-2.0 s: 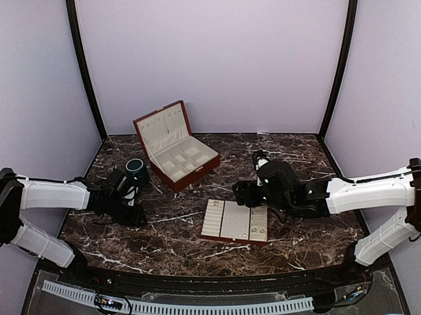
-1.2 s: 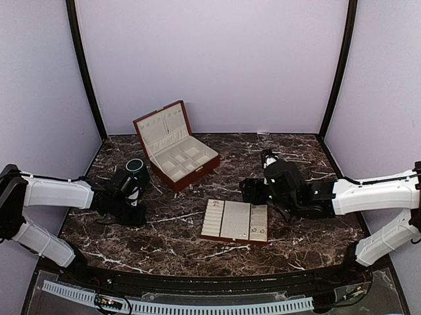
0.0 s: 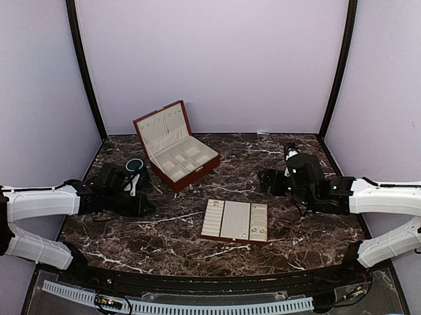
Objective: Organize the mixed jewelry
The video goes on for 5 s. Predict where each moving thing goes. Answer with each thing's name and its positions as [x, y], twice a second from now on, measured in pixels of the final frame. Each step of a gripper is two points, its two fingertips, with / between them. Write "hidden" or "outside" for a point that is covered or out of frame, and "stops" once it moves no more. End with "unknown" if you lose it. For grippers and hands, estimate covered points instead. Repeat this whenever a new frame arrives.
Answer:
thin gold chain: [149, 227] [149, 227] [149, 227] [150, 227] [152, 228] [155, 223] [166, 194] [167, 164] [178, 156] [183, 159] [187, 164]
robot's left gripper: [154, 210]/[155, 210] [146, 220]/[152, 221] [145, 225]/[152, 226] [149, 228]/[155, 230] [150, 228]/[152, 229] [152, 220]/[155, 221] [164, 188]/[167, 188] [166, 155]/[168, 155] [178, 145]/[180, 145] [183, 148]/[185, 148] [186, 156]/[187, 156]

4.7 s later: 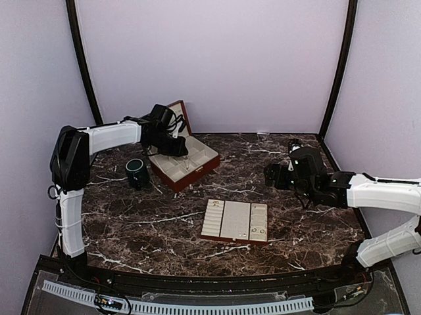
small stud earring: [143, 248] [143, 248] [143, 248] [143, 248] [143, 248] [143, 248] [143, 248] [143, 248] [143, 248] [144, 244] [152, 230]
robot's left gripper: [185, 154]/[187, 154] [186, 157]/[188, 157] [184, 159]/[191, 159] [176, 157]/[189, 158] [139, 162]/[156, 161] [136, 217]/[149, 217] [138, 239]/[148, 240] [141, 245]/[146, 245] [142, 246]/[144, 246] [142, 245]/[143, 245] [150, 225]/[151, 225]
robot's right gripper: [265, 169]/[289, 173] [265, 170]/[289, 173] [266, 169]/[289, 172] [269, 170]/[292, 173] [269, 180]/[289, 184] [273, 197]/[291, 201] [267, 201]/[285, 205] [266, 201]/[283, 205] [266, 200]/[284, 205] [266, 201]/[284, 205] [266, 196]/[284, 200]

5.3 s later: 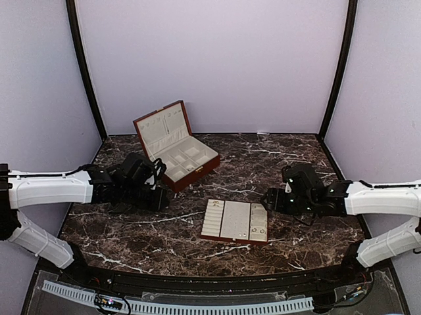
flat cream jewelry tray: [235, 221] [235, 221] [234, 222] [228, 226] [220, 230] stops
small stud earring: [168, 205] [174, 202] [175, 201] [176, 201] [183, 203] [195, 210] [199, 212] [200, 213] [201, 214] [204, 215] [212, 202]
robot's left gripper: [168, 203]/[168, 203] [173, 201]/[174, 201] [174, 199]/[175, 199] [174, 200]/[174, 200] [184, 201]/[184, 201] [194, 209]/[194, 210] [198, 211]/[198, 211] [198, 212]/[199, 212] [199, 213]/[199, 213] [192, 208]/[201, 209] [193, 192]/[204, 193]
robot's right gripper: [261, 200]/[278, 204] [266, 214]/[274, 215] [266, 216]/[271, 217] [254, 219]/[256, 218] [240, 205]/[254, 204] [210, 212]/[219, 212] [199, 217]/[206, 216] [200, 218]/[204, 217] [200, 217]/[200, 217] [206, 216]/[206, 216] [215, 202]/[215, 202]

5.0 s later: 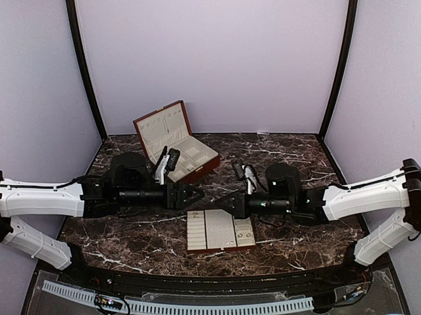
small stud earring: [212, 202] [210, 196] [208, 192] [208, 191] [207, 195] [208, 208] [219, 237] [216, 239] [214, 241] stops
robot's left gripper: [192, 193]/[204, 194] [204, 188]/[207, 191] [205, 189]/[206, 190] [205, 189]/[206, 190] [204, 190]/[205, 190] [206, 209]/[207, 209] [216, 237]/[218, 238] [214, 239]/[216, 240] [211, 240]/[212, 241] stops
robot's right gripper: [215, 204]/[215, 204] [209, 193]/[209, 193] [209, 194]/[209, 194] [208, 194]/[208, 194] [211, 194]/[213, 193] [231, 192]/[239, 193] [242, 209]/[255, 211] [242, 209]/[255, 212] [241, 212]/[254, 214] stops

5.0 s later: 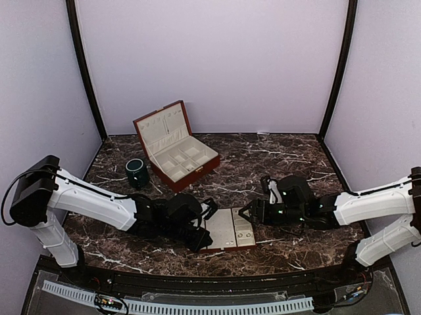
robot's left gripper: [209, 241]/[211, 242] [210, 242]/[211, 242] [210, 242]/[211, 243] [210, 242]/[211, 243] [208, 240]/[215, 244] [203, 233]/[213, 239] [207, 236]/[210, 238] [208, 241]/[209, 242] [202, 231]/[212, 236] [161, 238]/[173, 240] [130, 203]/[143, 199]
robot's right gripper: [240, 212]/[253, 215] [239, 213]/[253, 216] [239, 213]/[252, 216] [238, 213]/[252, 216] [238, 213]/[252, 216] [238, 213]/[252, 216] [238, 213]/[252, 216] [238, 213]/[251, 215] [238, 212]/[251, 215] [235, 212]/[249, 213] [176, 227]/[190, 219]

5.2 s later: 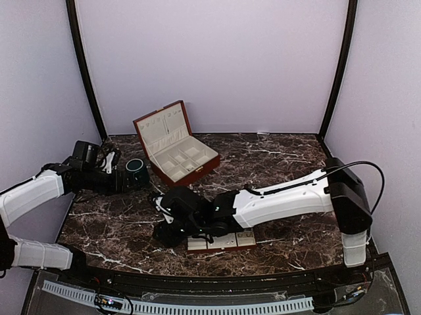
small stud earring: [153, 268] [153, 268] [153, 268] [153, 268] [154, 268] [158, 266] [174, 236] [188, 211] [187, 211] [185, 207] [184, 203]
robot's left gripper: [126, 188]/[138, 185] [119, 177]/[132, 178] [117, 177]/[131, 179] [116, 177]/[130, 179] [116, 177]/[130, 179] [115, 175]/[129, 177] [141, 188]/[149, 189] [172, 199]/[178, 203] [179, 204]/[182, 207] stops
robot's right gripper: [154, 237]/[167, 227] [143, 248]/[152, 240] [141, 259]/[148, 252] [145, 259]/[148, 254] [145, 256]/[145, 255] [150, 250]/[150, 250] [174, 197]/[174, 197] [185, 198]/[185, 198] [183, 200]/[183, 200] [182, 201]/[182, 201] [185, 198]/[191, 196]

